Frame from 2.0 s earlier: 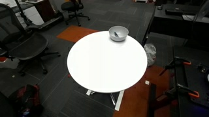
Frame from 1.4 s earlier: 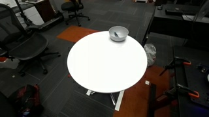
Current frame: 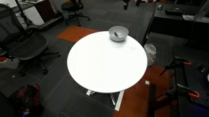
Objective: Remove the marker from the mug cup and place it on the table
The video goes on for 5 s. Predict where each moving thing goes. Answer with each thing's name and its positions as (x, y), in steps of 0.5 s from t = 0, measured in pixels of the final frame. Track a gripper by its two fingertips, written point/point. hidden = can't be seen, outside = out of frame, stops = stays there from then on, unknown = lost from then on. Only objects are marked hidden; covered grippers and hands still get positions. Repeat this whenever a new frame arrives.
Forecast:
gripper: (136, 6)/(125, 9) (132, 12)/(121, 15) (129, 17)/(119, 20) (128, 22)/(118, 25) (126, 24)/(117, 27) (124, 27)/(115, 30) (123, 30)/(114, 32) (122, 31)/(113, 33) (122, 33)/(113, 35) (119, 35)/(115, 36) (118, 35)/(116, 35)

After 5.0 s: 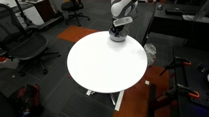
teal marker: (117, 36) (116, 30) (116, 24) (117, 25) (119, 32) (121, 38) (121, 42) (122, 47) (122, 50) (121, 52) (121, 52)
gripper: (118, 35)/(116, 35) (115, 28)/(114, 29) (114, 20)/(112, 21) (113, 21)/(111, 21) (115, 28)/(113, 29) (117, 34)/(115, 35) (118, 40)/(116, 41) (118, 45)/(117, 46) (119, 47)/(117, 48) (120, 44)/(114, 48) (119, 37)/(110, 42)

